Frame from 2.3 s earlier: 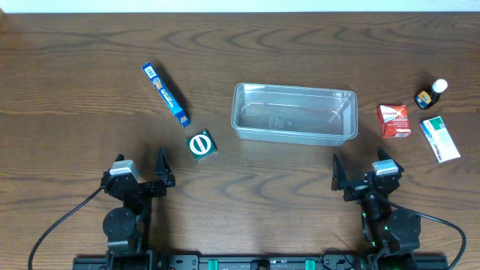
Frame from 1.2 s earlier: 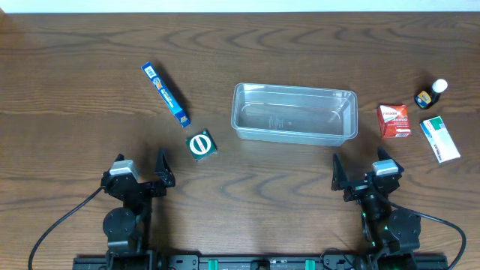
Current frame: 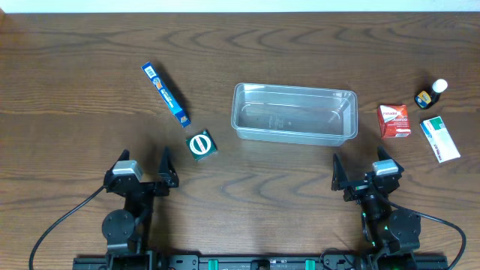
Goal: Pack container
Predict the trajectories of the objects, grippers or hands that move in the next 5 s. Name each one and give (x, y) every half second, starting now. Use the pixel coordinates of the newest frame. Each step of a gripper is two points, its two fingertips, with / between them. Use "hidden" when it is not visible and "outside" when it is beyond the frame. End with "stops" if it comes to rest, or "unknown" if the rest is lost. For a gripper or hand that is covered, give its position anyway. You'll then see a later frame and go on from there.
robot's left gripper: (128, 149)/(166, 148) (104, 108)/(149, 103) (125, 72)/(162, 64) (142, 92)/(173, 77) (151, 89)/(173, 77) (153, 91)/(170, 82) (155, 91)/(168, 83) (155, 90)/(168, 82) (152, 92)/(170, 82) (155, 91)/(166, 84) (155, 93)/(167, 86)

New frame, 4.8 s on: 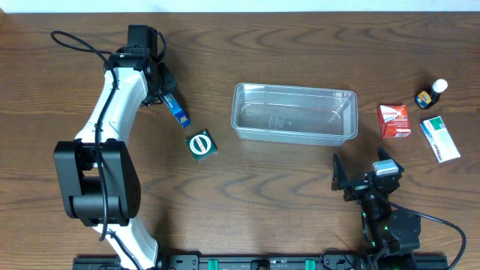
blue KoolFever box: (166, 94) (166, 95) (165, 96) (162, 94) (171, 76) (241, 76) (273, 110) (274, 113) stops
robot's left gripper: (155, 93)/(167, 86) (158, 91)/(164, 87) (157, 90)/(164, 87) (157, 84)/(162, 83) (162, 53)/(168, 54) (237, 46)/(243, 51) (248, 49)/(257, 58) (244, 53)/(256, 65) (226, 59)/(240, 67) (170, 97)/(199, 92) (176, 128)/(209, 120)

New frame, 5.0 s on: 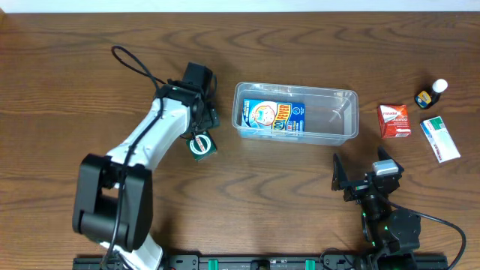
small green box with white circle: (201, 145) (201, 145) (201, 145) (198, 140) (195, 123) hidden hidden hidden hidden (259, 112) (259, 112)
robot's left gripper: (176, 128)/(209, 120) (187, 142)/(217, 131) (188, 153)/(217, 140) (192, 148)/(212, 140) (188, 118)/(208, 110) (195, 73)/(217, 66) (248, 73)/(270, 72) (256, 88)/(278, 90) (255, 99)/(275, 102) (251, 101)/(271, 105) (249, 102)/(272, 106)

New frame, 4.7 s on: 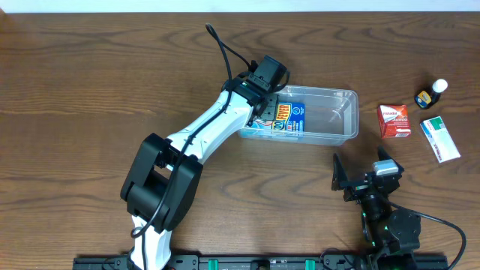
robot's left gripper: (249, 102)/(272, 106) (249, 102)/(272, 106) (248, 100)/(272, 104) (177, 62)/(214, 57) (87, 91)/(124, 74) (79, 98)/(118, 76) (80, 163)/(122, 143) (126, 165)/(160, 153) (142, 169)/(172, 160) (142, 173)/(172, 163) (141, 175)/(171, 164)

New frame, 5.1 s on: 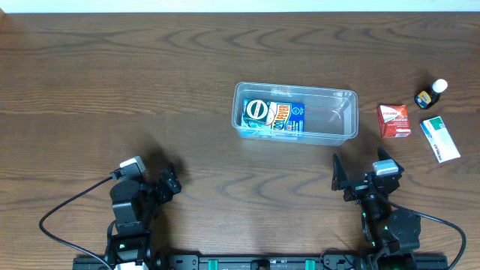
robot's left gripper: (141, 175)/(171, 164) (142, 177)/(172, 166) (135, 164)/(167, 155) (145, 152)/(179, 151) (144, 152)/(178, 151) (135, 148)/(173, 147) (138, 151)/(176, 152) stops
robot's right gripper: (337, 155)/(376, 149) (337, 155)/(376, 149) (337, 155)/(376, 149) (337, 155)/(376, 149) (337, 155)/(376, 149) (337, 155)/(376, 149) (337, 155)/(377, 149) (337, 155)/(376, 149) (346, 150)/(389, 146) (386, 120)/(435, 125) (401, 103)/(446, 106)

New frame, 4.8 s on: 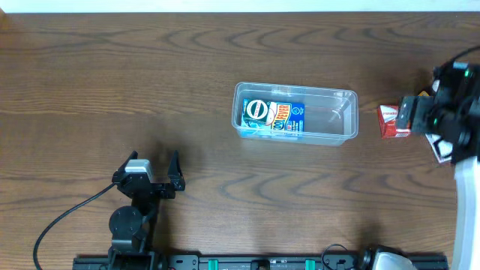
red Panadol box: (394, 121) (394, 121) (394, 121) (394, 121) (394, 120) (395, 119) (408, 100) (381, 84) (322, 94) (314, 106) (320, 116)
robot's right gripper: (402, 103)/(449, 110) (396, 108)/(439, 108) (391, 111)/(432, 107) (383, 116)/(419, 114) (378, 121)/(409, 120) (384, 118)/(405, 118) (396, 98)/(419, 101) (374, 80)/(397, 85) (299, 94)/(321, 95) (298, 106)/(321, 107) (309, 112)/(331, 114)

